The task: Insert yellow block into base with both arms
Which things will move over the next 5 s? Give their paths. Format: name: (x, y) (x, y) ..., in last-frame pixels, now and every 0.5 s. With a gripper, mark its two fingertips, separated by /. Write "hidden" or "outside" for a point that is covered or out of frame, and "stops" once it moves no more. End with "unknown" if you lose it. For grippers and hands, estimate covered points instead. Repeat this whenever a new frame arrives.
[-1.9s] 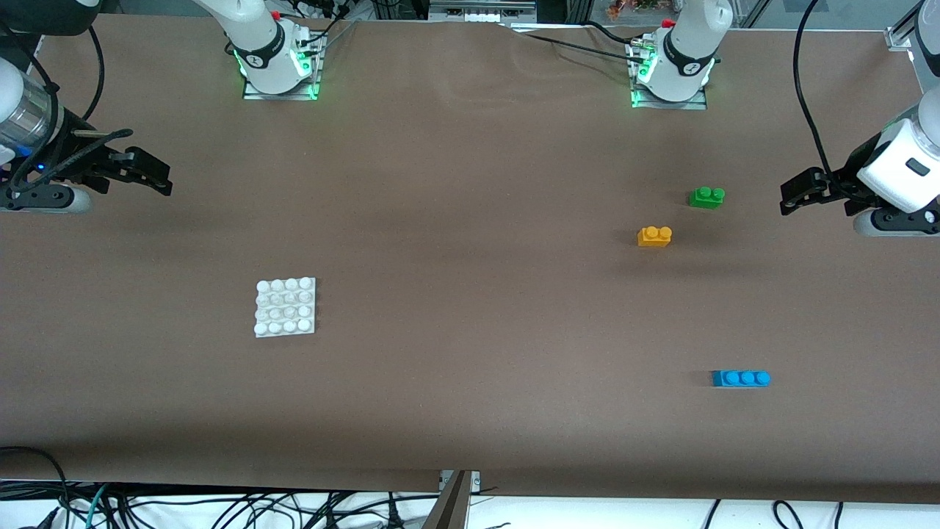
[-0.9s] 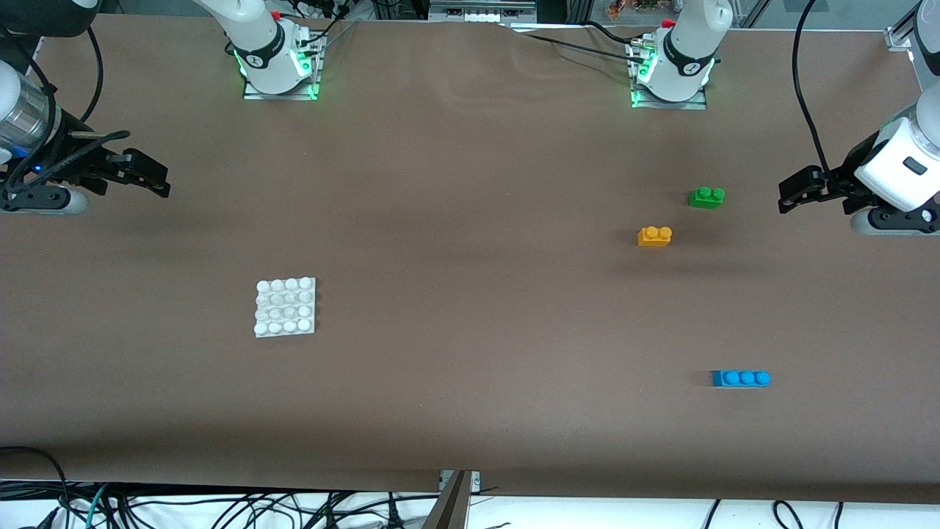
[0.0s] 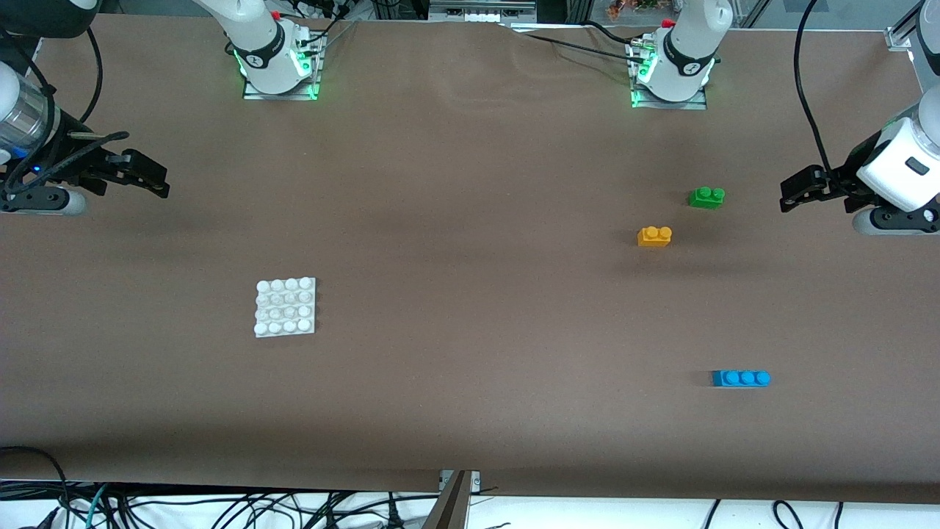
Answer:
robot's right gripper: (107, 190)/(163, 192) (106, 190)/(163, 192) (106, 190)/(163, 192) (106, 190)/(162, 192) (106, 190)/(162, 193) (106, 193)/(163, 193) (108, 196)/(165, 194) (150, 224)/(201, 222) (201, 270)/(244, 268) (232, 298)/(270, 298) (241, 306)/(278, 307)

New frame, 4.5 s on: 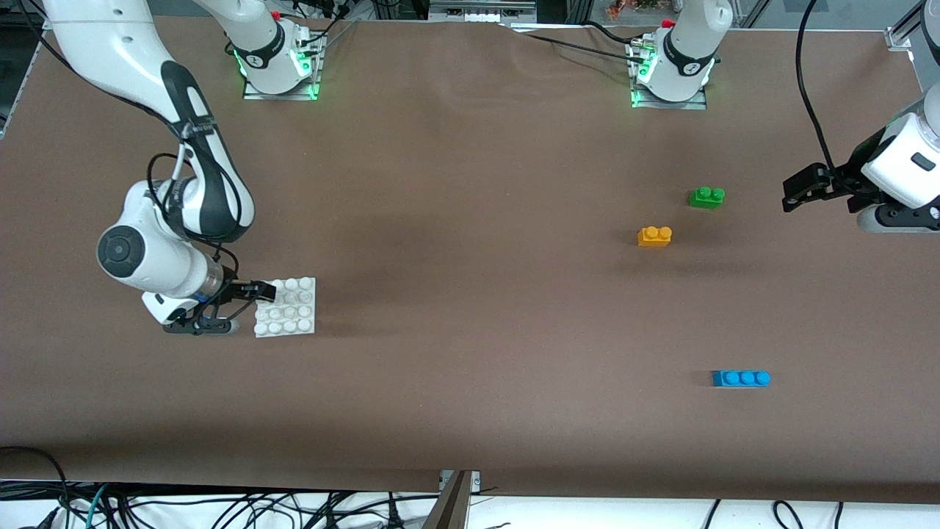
white studded base plate: (285, 307) (285, 307) (285, 307) (285, 307) (285, 307) (286, 307) (288, 307) (306, 308) (341, 307) (394, 300) (446, 290)
robot's right gripper: (231, 297)/(270, 298) (241, 306)/(278, 307) (246, 308)/(283, 310) (251, 308)/(284, 310) (257, 309)/(285, 311) (259, 309)/(283, 311) (260, 309)/(284, 311) (273, 309)/(297, 311) (309, 309)/(334, 312) (364, 303)/(388, 305) (419, 290)/(444, 293)

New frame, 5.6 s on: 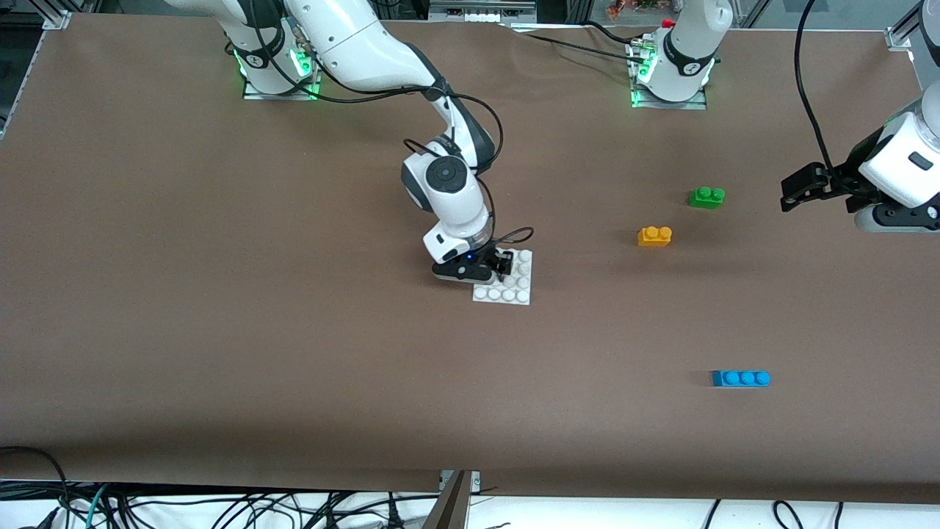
robot's left gripper: (785, 206)/(845, 206) (785, 206)/(845, 206) (785, 206)/(845, 206) (785, 205)/(845, 206) (777, 211)/(839, 212) (758, 209)/(818, 212) (705, 214)/(756, 220) (658, 263)/(702, 269) (645, 232)/(684, 238) (643, 226)/(683, 228) (637, 229)/(676, 231)
robot's right gripper: (475, 275)/(499, 278) (481, 272)/(507, 276) (465, 283)/(503, 289) (339, 294)/(383, 302) (165, 223)/(215, 226) (122, 208)/(175, 206) (114, 205)/(169, 204) (99, 205)/(156, 204) stops

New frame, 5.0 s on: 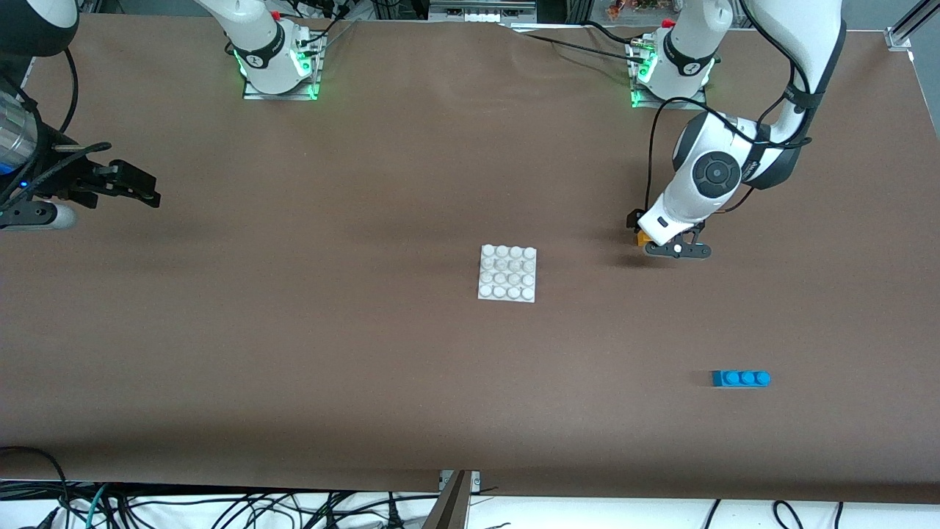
yellow block: (655, 237) (655, 237) (655, 237) (655, 237) (654, 237) (654, 237) (654, 238) hidden hidden (527, 265) (513, 267)
robot's left gripper: (637, 229)/(676, 231) (644, 234)/(682, 236) (643, 233)/(679, 236) (638, 232)/(670, 235) (639, 232)/(669, 235) (642, 233)/(667, 235) (640, 233)/(666, 236) (612, 228)/(641, 235) (538, 247)/(565, 256) (512, 265)/(538, 271) (500, 260)/(526, 266)

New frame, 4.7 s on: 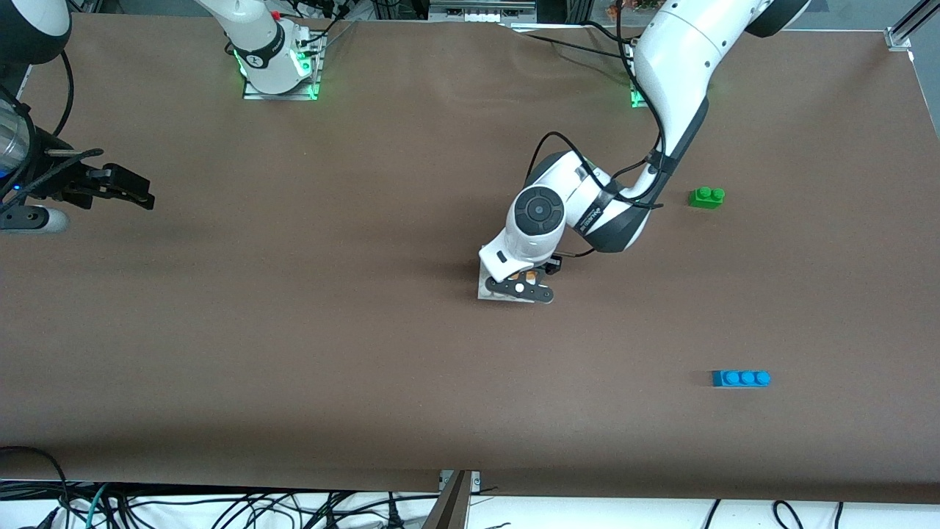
robot's left gripper: (508, 264)/(534, 269) (496, 257)/(521, 263) (499, 260)/(525, 266) (496, 258)/(521, 264) (496, 257)/(520, 263) (493, 257)/(522, 264) (501, 258)/(542, 265) (566, 245)/(617, 245) (660, 247)/(716, 248) (741, 247)/(799, 252) (752, 210)/(808, 213)

